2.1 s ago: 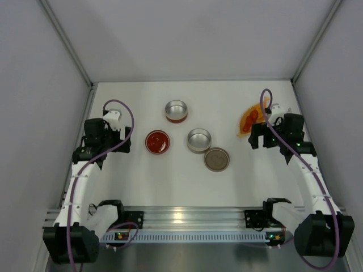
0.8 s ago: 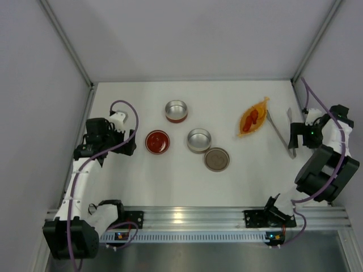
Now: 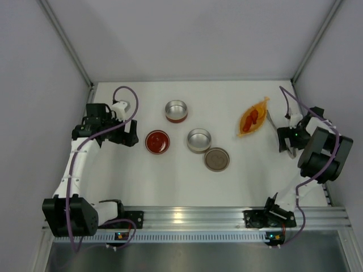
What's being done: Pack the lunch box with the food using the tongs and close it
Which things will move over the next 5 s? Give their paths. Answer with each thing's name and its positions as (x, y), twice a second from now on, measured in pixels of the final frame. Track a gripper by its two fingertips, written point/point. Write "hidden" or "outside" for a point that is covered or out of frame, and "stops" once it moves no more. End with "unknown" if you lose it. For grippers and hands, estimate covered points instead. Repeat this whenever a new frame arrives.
metal tongs: (284, 133) (284, 132) (283, 132) (286, 133) (295, 134) (304, 129) (295, 124) (277, 122) (266, 124) (263, 124) (262, 126)
robot's right gripper: (280, 151)/(297, 149) (281, 141)/(297, 140) (278, 138)/(290, 136) (282, 140)/(289, 139) (292, 139)/(299, 139) (304, 134)/(312, 133) (300, 129)/(307, 127) (273, 127)/(277, 126) (262, 129)/(266, 129) (260, 128)/(267, 128) (258, 130)/(266, 131)

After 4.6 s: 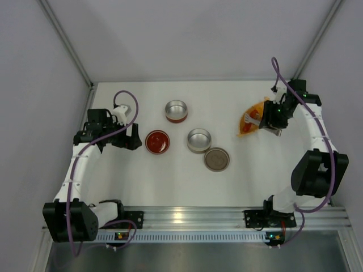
metal tongs: (263, 124) (262, 126) (261, 128) (261, 125) (263, 119) (261, 115) (243, 117) (223, 127) (219, 134) (218, 136) (220, 132)
red sausage: (247, 124) (247, 124) (248, 124) (247, 124) (247, 120) (243, 114) (221, 116) (200, 131) (200, 140) (198, 141) (197, 142)
robot's right gripper: (259, 128)/(267, 129) (258, 130)/(265, 131) (257, 132)/(262, 133) (258, 128)/(262, 129) (260, 123)/(264, 124) (265, 115)/(269, 115) (236, 122)/(239, 120) (220, 133)/(223, 130) (220, 138)/(223, 136) (218, 140)/(221, 138) (216, 141)/(222, 137)

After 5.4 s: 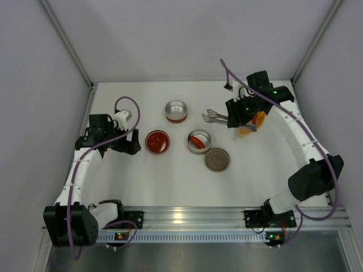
metal tongs: (228, 120) (268, 121) (272, 120) (273, 118) (274, 116) (279, 101) (240, 97) (202, 103) (195, 108) (191, 109) (222, 103)
round orange food piece: (260, 112) (260, 112) (260, 112) (260, 112) (260, 110) (262, 92) (220, 91) (180, 101) (173, 108) stops
robot's left gripper: (124, 142)/(140, 148) (124, 144)/(141, 149) (124, 144)/(141, 149) (124, 144)/(141, 149) (124, 144)/(141, 149) (124, 141)/(141, 147) (126, 132)/(142, 138) (126, 131)/(143, 136) (127, 134)/(143, 139) stops
robot's right gripper: (229, 126)/(234, 123) (266, 125)/(273, 124) (273, 121)/(280, 120) (270, 122)/(277, 121) (270, 119)/(274, 119) (279, 104)/(282, 103) (226, 94)/(229, 93) (199, 108)/(202, 107) (194, 113)/(195, 112) (190, 114)/(197, 110) (203, 98)/(210, 94)

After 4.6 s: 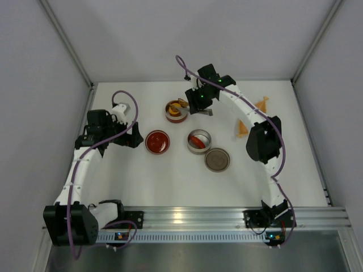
metal tongs: (191, 108) (227, 102) (254, 105) (264, 119) (265, 123) (265, 124) (265, 124) (266, 121) (254, 118) (231, 125) (224, 131)
red chicken drumstick: hidden hidden (253, 117) (253, 116) (254, 116) (254, 115) (254, 115) (253, 111) (236, 107) (209, 119) (200, 128)
robot's right gripper: (190, 114)/(197, 110) (211, 96)/(218, 93) (258, 114)/(265, 113) (261, 123)/(268, 122) (262, 127)/(270, 126) (261, 127)/(269, 126) (263, 126)/(267, 126) (266, 124)/(271, 123) (252, 122)/(256, 120) (226, 131)/(229, 129) (224, 138)/(227, 135)

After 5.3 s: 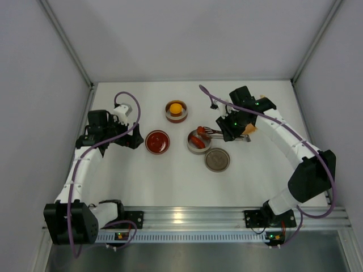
metal tongs: (225, 134) (223, 132) (241, 119) (279, 116) (283, 124) (278, 135) stops
robot's left gripper: (127, 134)/(143, 140) (127, 134)/(143, 140) (126, 133)/(142, 139) (125, 133)/(142, 139) (126, 134)/(142, 140) (126, 134)/(142, 140) (125, 135)/(141, 140) (124, 136)/(141, 139) (120, 140)/(138, 143) (120, 141)/(137, 146) (120, 143)/(137, 150)
robot's right gripper: (225, 140)/(229, 136) (223, 141)/(230, 135) (239, 123)/(246, 120) (279, 119)/(287, 120) (280, 127)/(288, 129) (274, 141)/(286, 142) (272, 138)/(290, 137) (263, 127)/(281, 124) (249, 141)/(266, 136) (236, 151)/(249, 142) (230, 156)/(240, 149)

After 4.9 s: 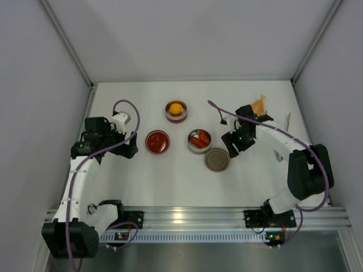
round taupe lid: (217, 160) (217, 160) (219, 159) (218, 157) (205, 167) (195, 168) (188, 163) (186, 161) (185, 163) (186, 161) (186, 159)
robot's left gripper: (120, 143)/(137, 150) (121, 144)/(138, 151) (124, 144)/(141, 151) (135, 142)/(149, 149) (152, 144)/(158, 154) (163, 146)/(165, 163) (172, 148)/(171, 161) (178, 153)/(176, 163) (184, 156)/(182, 161) stops
robot's right gripper: (231, 156)/(241, 150) (227, 154)/(234, 149) (225, 154)/(226, 154) (229, 140)/(229, 139) (202, 149)/(202, 149) (193, 146)/(192, 146) (188, 145)/(188, 145) (186, 142)/(186, 142) (185, 145)/(185, 145) (185, 143)/(185, 143) (186, 142)/(186, 141)

